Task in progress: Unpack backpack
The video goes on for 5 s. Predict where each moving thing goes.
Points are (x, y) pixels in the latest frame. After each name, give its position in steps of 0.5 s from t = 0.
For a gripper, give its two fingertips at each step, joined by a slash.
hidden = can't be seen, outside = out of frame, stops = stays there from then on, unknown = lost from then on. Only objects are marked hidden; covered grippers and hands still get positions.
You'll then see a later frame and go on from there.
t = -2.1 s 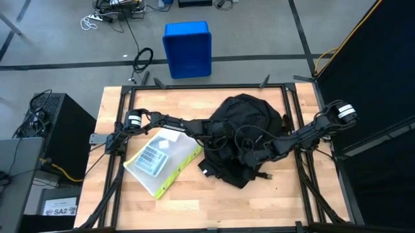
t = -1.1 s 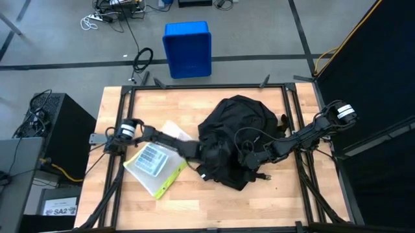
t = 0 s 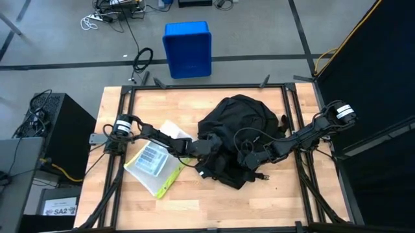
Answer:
blue smartphone: hidden hidden hidden hidden hidden hidden hidden hidden (212, 162) (192, 139) (173, 117)
robot's left gripper: (231, 150)/(234, 155) (224, 152)/(228, 157) (224, 152)/(227, 158) (223, 150)/(227, 155) (222, 148)/(226, 153) (225, 153)/(226, 155) (230, 156)/(230, 157) (226, 160)/(227, 160) (212, 165)/(212, 165) (186, 139)/(186, 139) (169, 115)/(169, 116)
robot's right gripper: (236, 164)/(236, 163) (234, 167)/(234, 166) (244, 152)/(244, 152) (237, 157)/(237, 157) (231, 161)/(231, 161) (229, 163)/(229, 163) (232, 164)/(232, 164) (237, 163)/(237, 163) (237, 156)/(237, 156) (244, 155)/(245, 155) (245, 156)/(245, 156)

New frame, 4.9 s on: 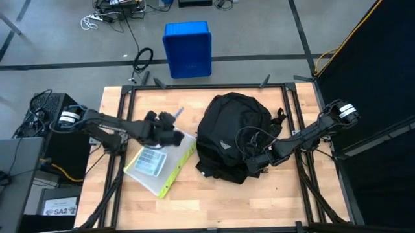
black backpack: (233, 137) (233, 137) (237, 136) (242, 136) (253, 140) (254, 140) (258, 136) stops
blue smartphone: (174, 119) (170, 111) (171, 109) stops
robot's left gripper: (172, 121)/(172, 121) (168, 106)/(171, 108) (193, 124)/(197, 129) (212, 135)/(215, 141) (238, 153)/(237, 159) (213, 141)/(214, 149) (185, 145)/(189, 152) (183, 135)/(188, 141) (184, 136)/(189, 142) (192, 149)/(196, 155) (183, 152)/(187, 158)
robot's right gripper: (245, 156)/(245, 156) (245, 156)/(245, 155) (250, 152)/(250, 151) (257, 156)/(257, 156) (245, 160)/(244, 160) (228, 172)/(228, 172) (223, 150)/(223, 149) (213, 154)/(212, 153) (212, 150)/(212, 149) stops

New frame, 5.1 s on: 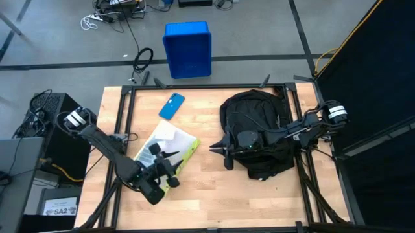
translucent zipper pouch with yellow trim: (161, 159) (161, 159) (161, 159) (161, 160) (162, 161) (164, 157) (170, 165) (172, 181) (177, 175) (181, 164) (187, 153)
clear plastic compartment case: (150, 162) (150, 162) (150, 162) (150, 163) (151, 165) (154, 165) (163, 170) (167, 183) (172, 178) (176, 170) (181, 160)
robot's left gripper: (180, 152)/(183, 158) (176, 157)/(176, 158) (173, 150)/(173, 150) (174, 145)/(174, 145) (174, 144)/(174, 144) (174, 143)/(174, 143) (174, 148)/(174, 148) (174, 155)/(174, 155) (170, 159)/(170, 159) (162, 157)/(163, 164) (169, 170)/(168, 182)
robot's right gripper: (209, 149)/(210, 147) (196, 145)/(197, 142) (196, 136)/(196, 132) (192, 150)/(192, 145) (187, 149)/(187, 149) (185, 141)/(185, 141) (189, 156)/(189, 156) (190, 168)/(190, 168) (190, 164)/(190, 164) (192, 154)/(192, 154) (192, 125)/(192, 125)

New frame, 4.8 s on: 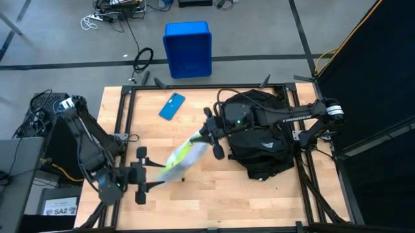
translucent zipper pouch with yellow trim: (183, 157) (194, 147) (204, 138) (204, 134) stops
clear plastic compartment case: (178, 164) (186, 154) (192, 146) (191, 146) (191, 146) (191, 145) (189, 142) (189, 137) stops
robot's left gripper: (166, 168)/(166, 180) (168, 164)/(169, 175) (174, 158)/(176, 167) (179, 159)/(180, 167) (182, 154)/(183, 161) (185, 153)/(187, 160) (186, 151)/(188, 158) (185, 153)/(187, 160) (183, 152)/(185, 158) (189, 147)/(190, 151) (193, 151)/(193, 151)
robot's right gripper: (190, 139)/(190, 139) (201, 118)/(201, 118) (211, 125)/(211, 120) (211, 129)/(211, 121) (207, 147)/(204, 139) (207, 158)/(203, 150) (204, 150)/(202, 147) (203, 142)/(203, 142) (202, 142)/(202, 142) (201, 144)/(201, 144) (204, 142)/(204, 142)

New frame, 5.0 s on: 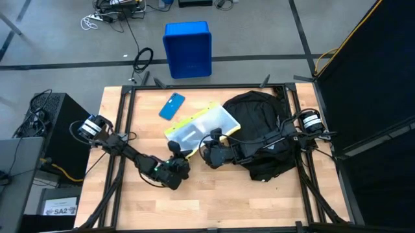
translucent zipper pouch with yellow trim: (202, 132) (202, 133) (202, 133) (202, 132) (202, 132) (201, 134) (201, 133) (202, 132) (202, 133) (202, 134) (194, 135)
robot's left gripper: (193, 151)/(193, 151) (193, 154)/(193, 154) (195, 154)/(195, 154) (197, 152)/(197, 152) (198, 154)/(198, 154) (198, 159)/(198, 159) (201, 154)/(201, 154) (204, 155)/(204, 155) (205, 158)/(205, 158) (204, 158)/(204, 158) (192, 161)/(192, 161)
robot's right gripper: (204, 142)/(204, 142) (202, 159)/(202, 156) (202, 171)/(201, 167) (203, 169)/(202, 166) (201, 166)/(201, 164) (201, 166)/(201, 164) (199, 168)/(199, 162) (198, 167)/(198, 162) (201, 165)/(201, 164) (203, 161)/(203, 161) (214, 150)/(214, 150)

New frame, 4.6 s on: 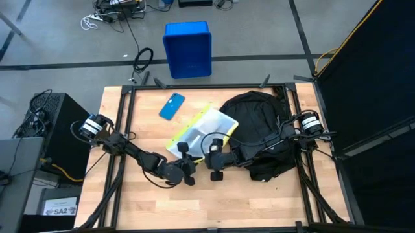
translucent zipper pouch with yellow trim: (202, 134) (192, 135) (182, 136) (178, 137) (179, 140) (180, 143) (180, 146) (181, 149) (182, 149) stops
clear plastic compartment case: (193, 142) (182, 142) (171, 142) (167, 144) (169, 148) (171, 151) (173, 155) stops
robot's left gripper: (203, 159)/(203, 159) (189, 162)/(189, 162) (167, 162)/(167, 162) (162, 165)/(162, 165) (167, 167)/(167, 167) (177, 175)/(177, 175) (183, 178)/(183, 178) (185, 182)/(185, 182) (176, 174)/(176, 174) (176, 170)/(176, 170) (177, 166)/(177, 169)
robot's right gripper: (205, 158)/(205, 158) (216, 148)/(216, 148) (228, 137)/(228, 137) (227, 140)/(227, 139) (204, 155)/(204, 147) (205, 151)/(204, 141) (203, 149)/(202, 141) (203, 145)/(202, 142) (208, 152)/(208, 152) (207, 155)/(207, 155) (203, 158)/(203, 158)

